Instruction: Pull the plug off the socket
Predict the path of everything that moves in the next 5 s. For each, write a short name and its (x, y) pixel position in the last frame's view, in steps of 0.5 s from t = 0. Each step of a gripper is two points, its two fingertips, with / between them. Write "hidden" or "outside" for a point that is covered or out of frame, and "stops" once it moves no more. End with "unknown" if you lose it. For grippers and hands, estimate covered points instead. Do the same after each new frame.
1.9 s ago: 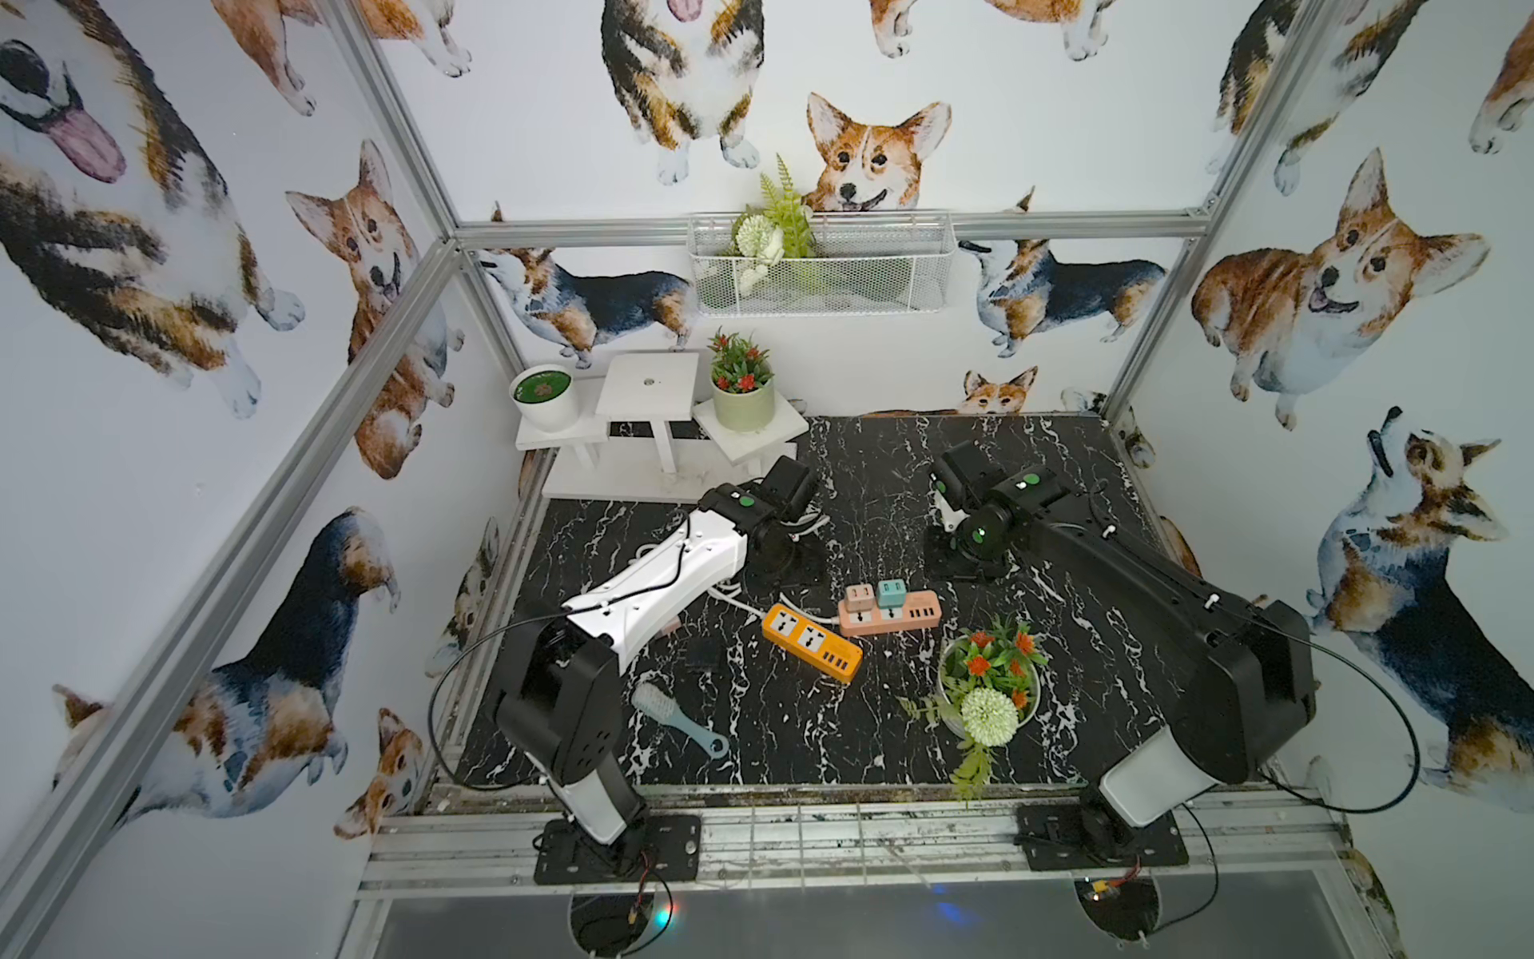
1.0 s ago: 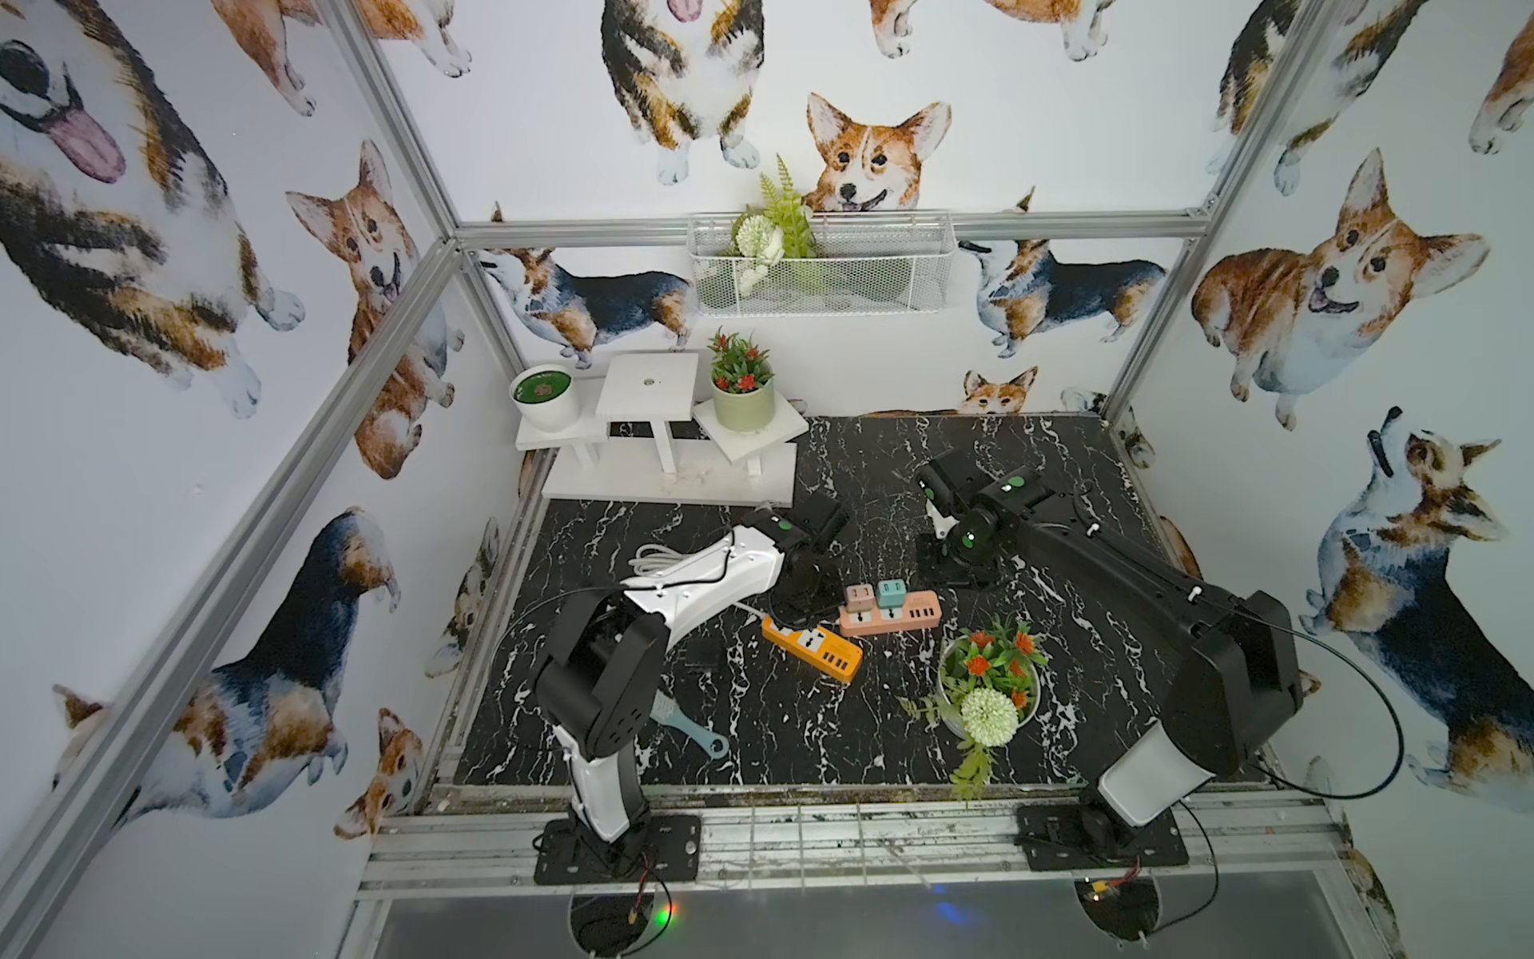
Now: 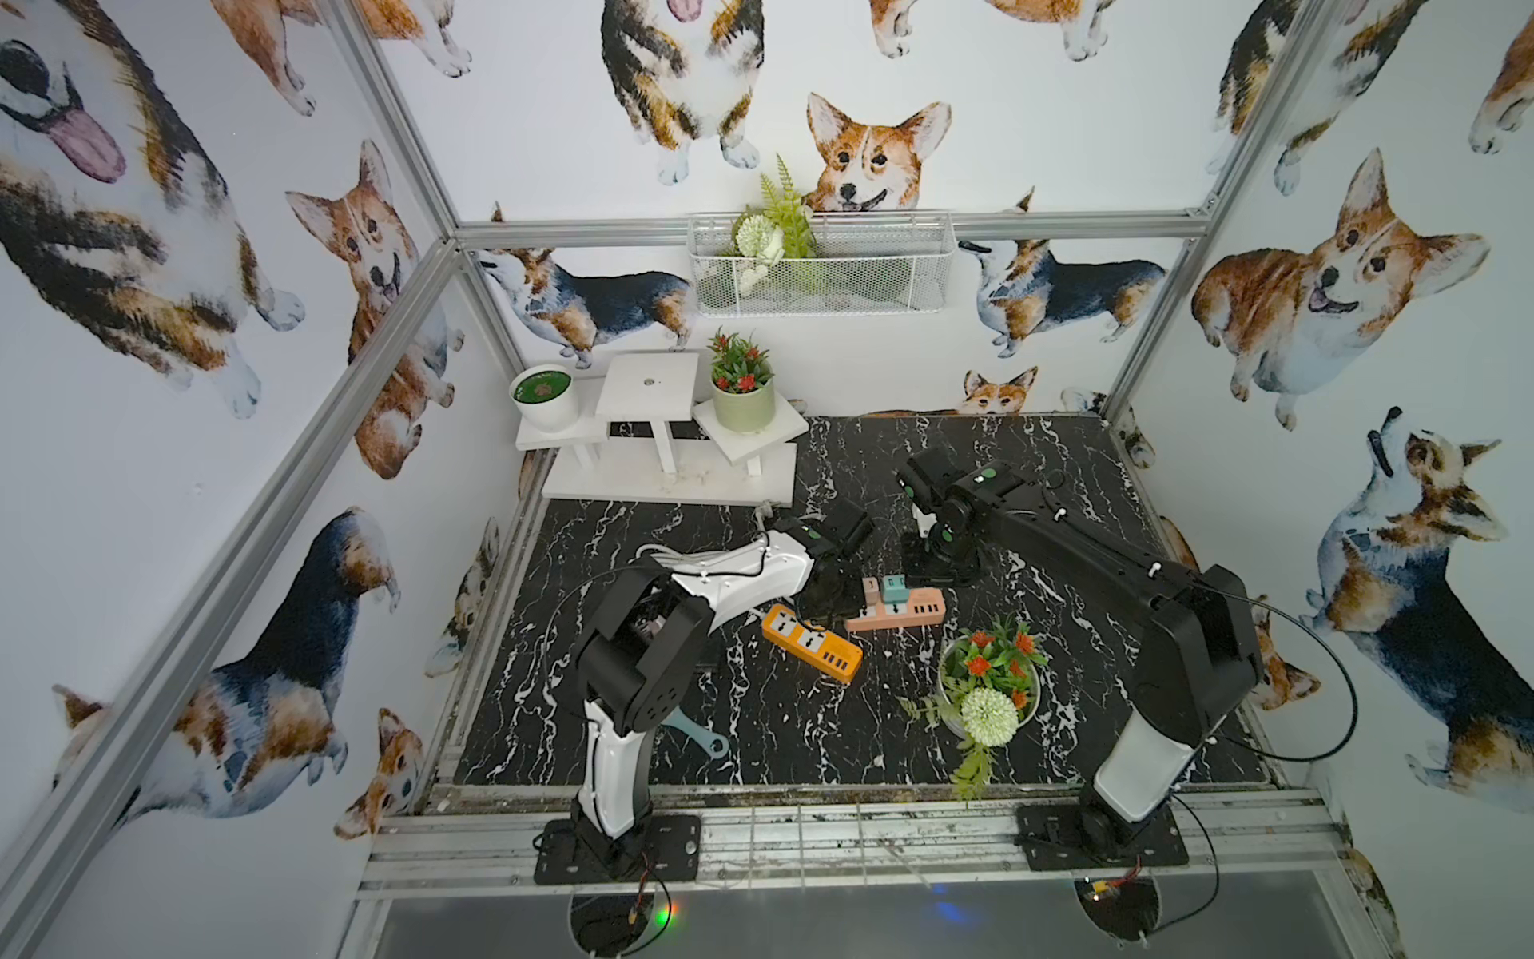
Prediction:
teal plug: (894, 587) (894, 587) (894, 587) (894, 587) (894, 586) (894, 585) (892, 587) (893, 589) (898, 586) (911, 560) (965, 516)
robot's right gripper: (906, 583)/(932, 584) (911, 568)/(944, 564) (898, 578)/(918, 556) (898, 599)/(908, 566) (889, 595)/(894, 572) (889, 592)/(891, 580) (884, 594)/(887, 581) (885, 599)/(889, 586) (888, 593)/(893, 581) (904, 586)/(911, 575) (942, 517)/(953, 512)

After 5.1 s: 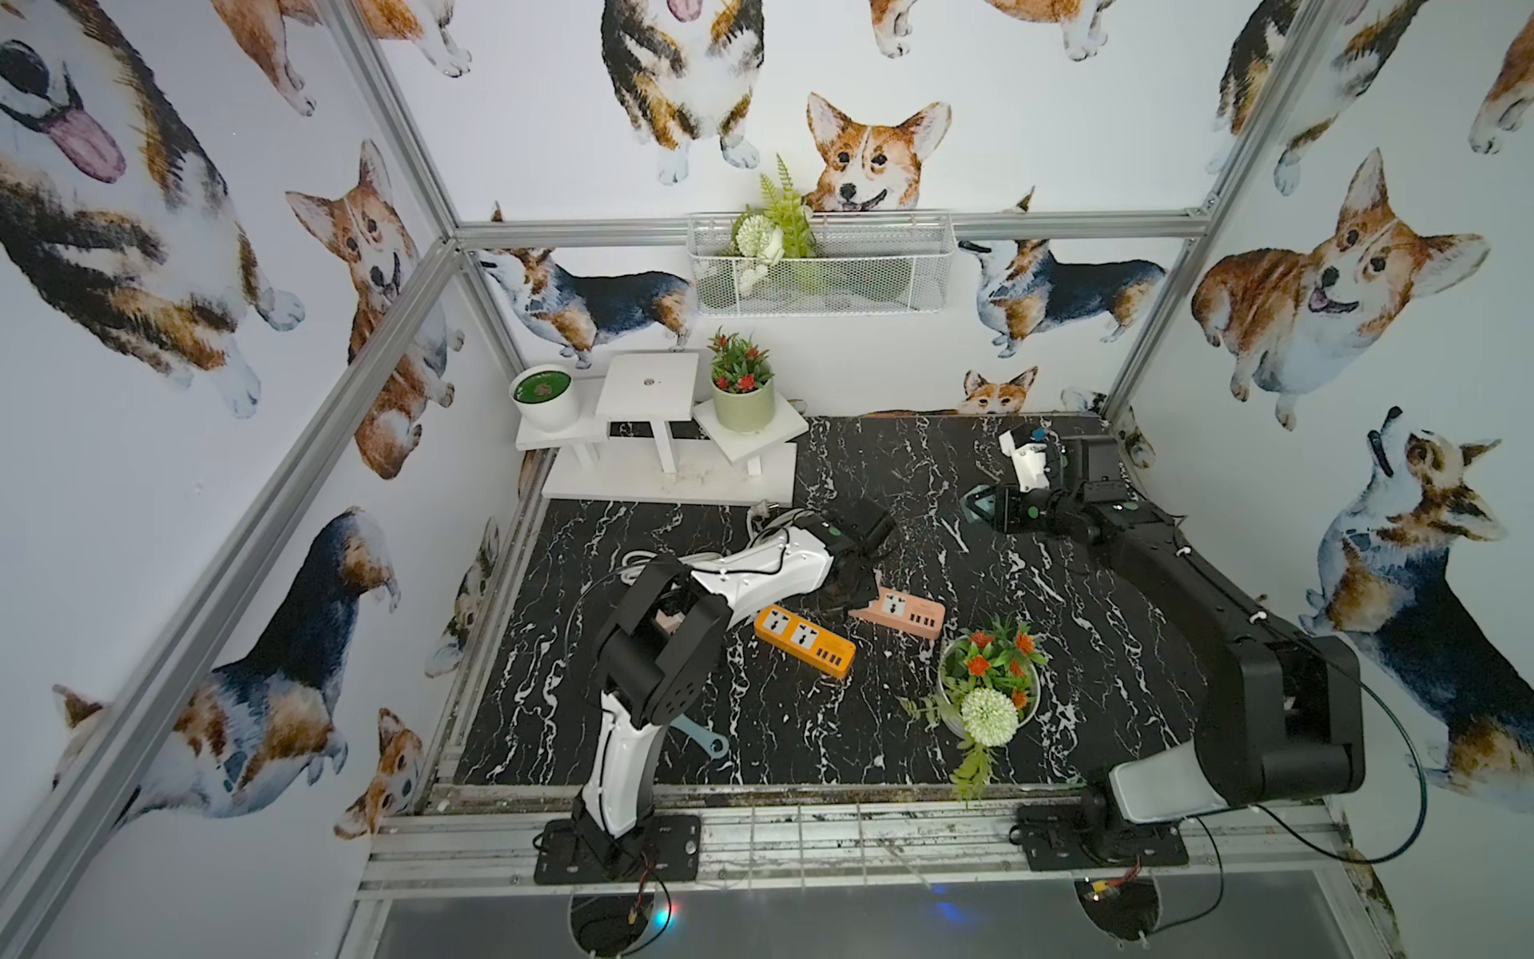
teal plug: (983, 503) (1016, 535) (1021, 559) (1022, 559) (1028, 563) (1028, 563) (1028, 563) hidden hidden hidden hidden
robot's right gripper: (968, 501)/(980, 500) (1018, 523)/(1029, 532) (1018, 542)/(1026, 554) (1020, 544)/(1031, 561) (1026, 545)/(1044, 573) (1041, 538)/(1062, 567) (943, 535)/(970, 532) (877, 579)/(891, 561) (867, 587)/(881, 568) stops

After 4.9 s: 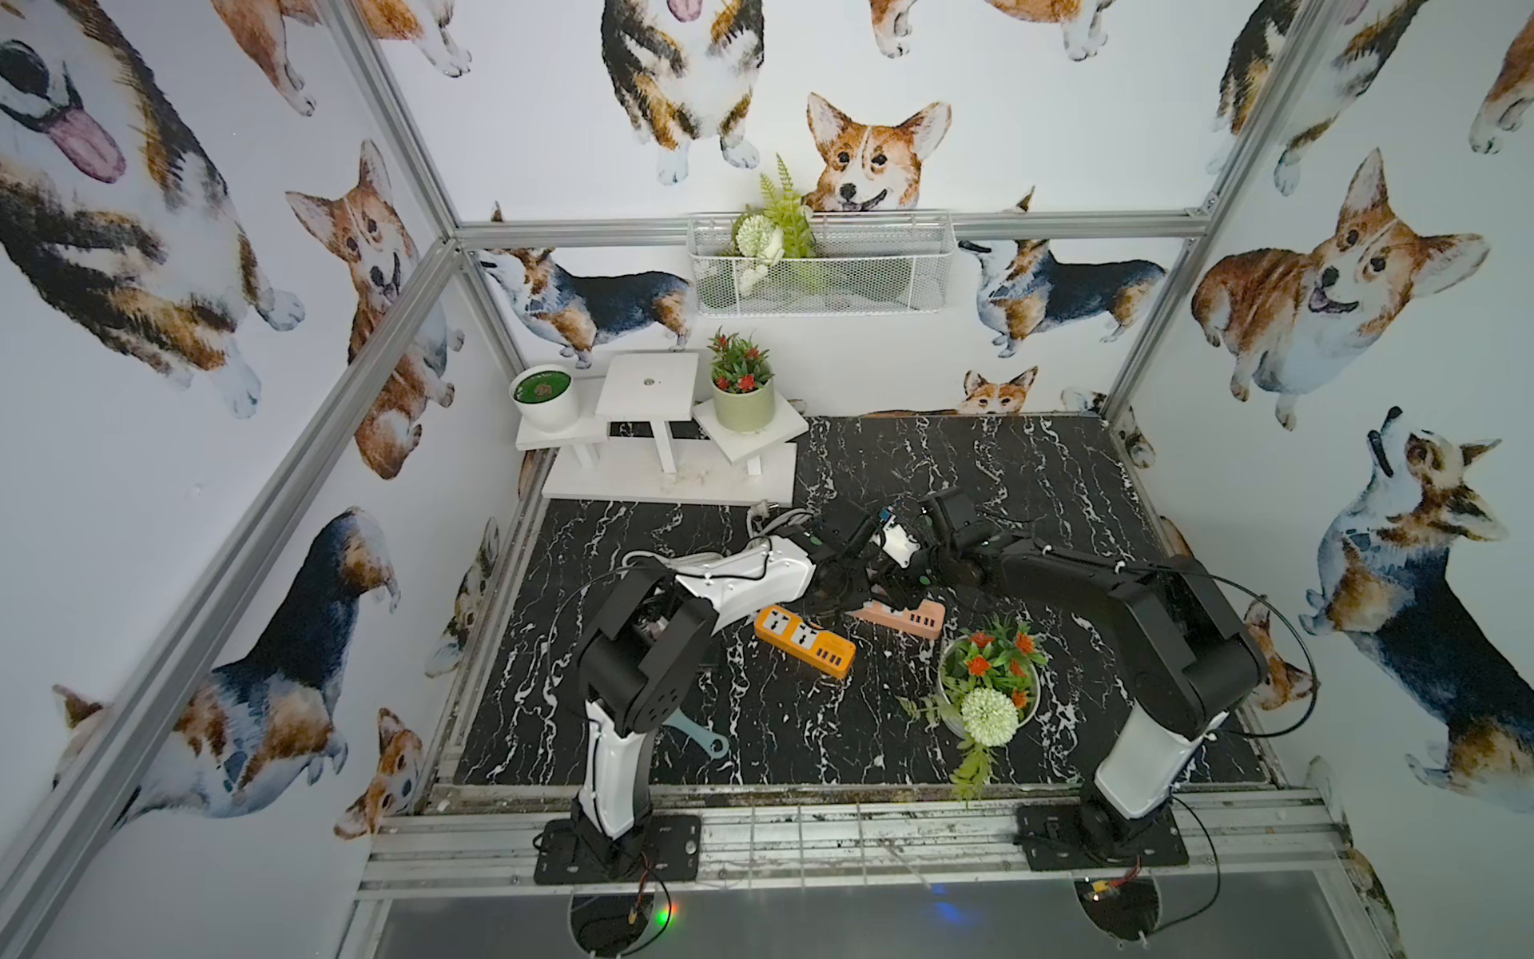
pink plug: hidden hidden hidden hidden (877, 578) (880, 554) (894, 529) (934, 517) (1012, 542) (1042, 598) (1039, 606)
robot's right gripper: (862, 591)/(875, 572) (861, 590)/(871, 574) (863, 588)/(868, 578) (866, 589)/(872, 577) (868, 586)/(874, 575) (874, 560)/(882, 550) (888, 541)/(897, 532) (923, 511)/(934, 507) (1006, 528)/(1018, 534) (1038, 606)/(1045, 620) (1030, 588)/(1034, 602)

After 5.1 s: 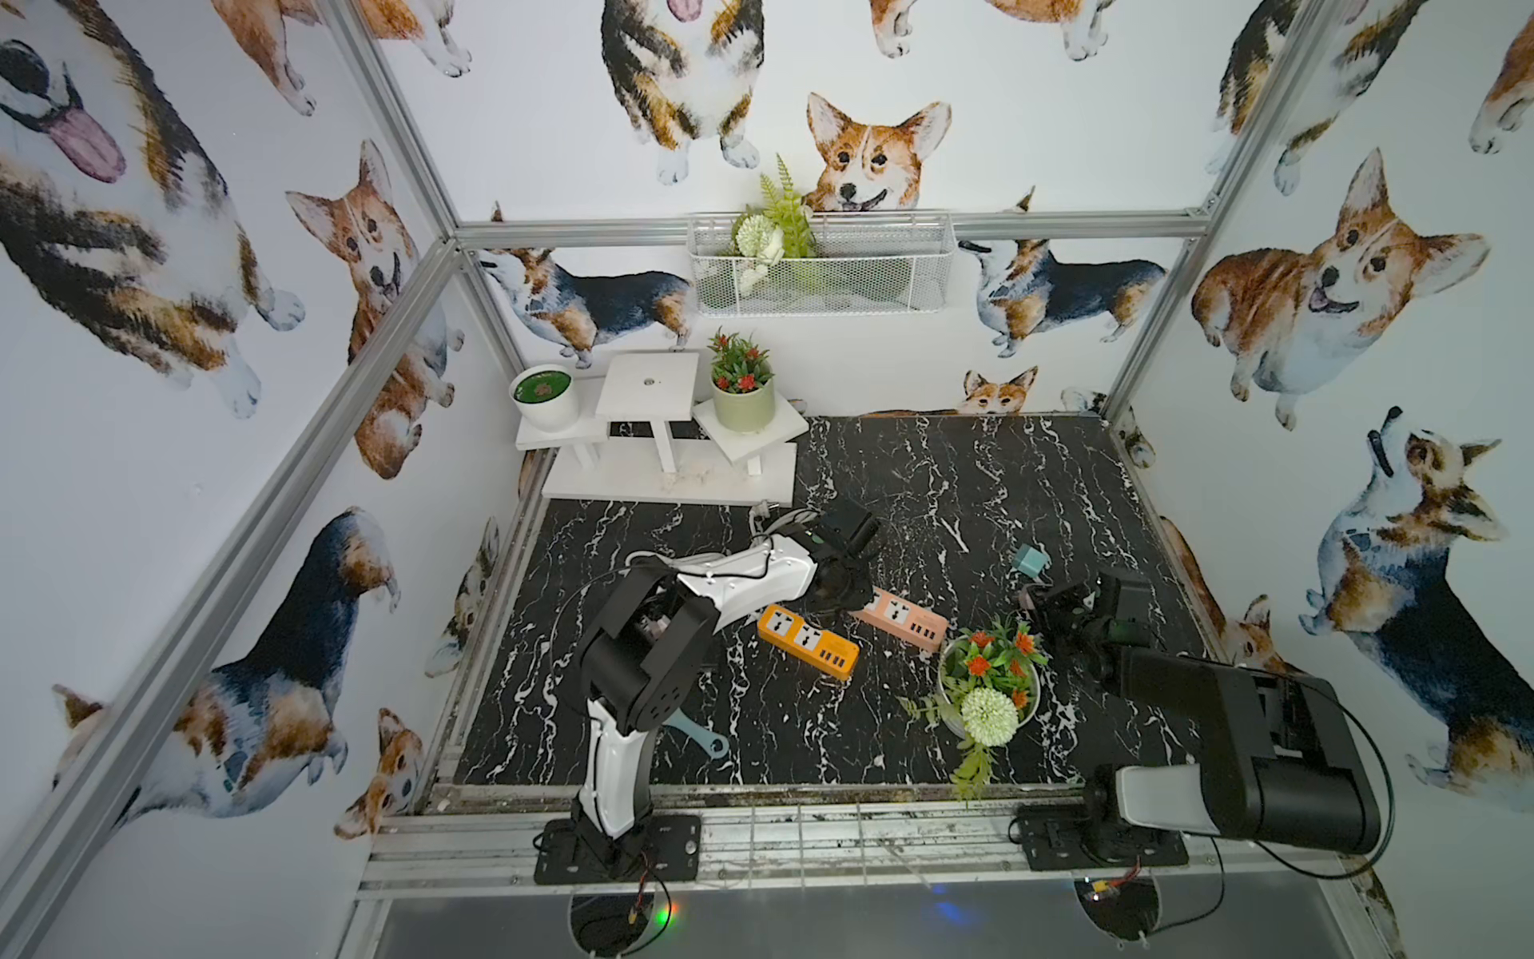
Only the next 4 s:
robot's left gripper: (842, 606)/(852, 604) (842, 606)/(852, 604) (829, 615)/(839, 613) (808, 599)/(828, 595) (680, 523)/(744, 504) (577, 590)/(639, 572) (603, 569)/(661, 559) (605, 561)/(663, 552) (611, 554)/(668, 547)
robot's right gripper: (1031, 590)/(1035, 603) (1031, 593)/(1038, 618) (1047, 601)/(1062, 646) (1092, 541)/(1124, 598) (1110, 495)/(1169, 534) (1065, 550)/(1126, 567) (1024, 561)/(1081, 566) (1033, 546)/(1090, 555) (1034, 547)/(1091, 557)

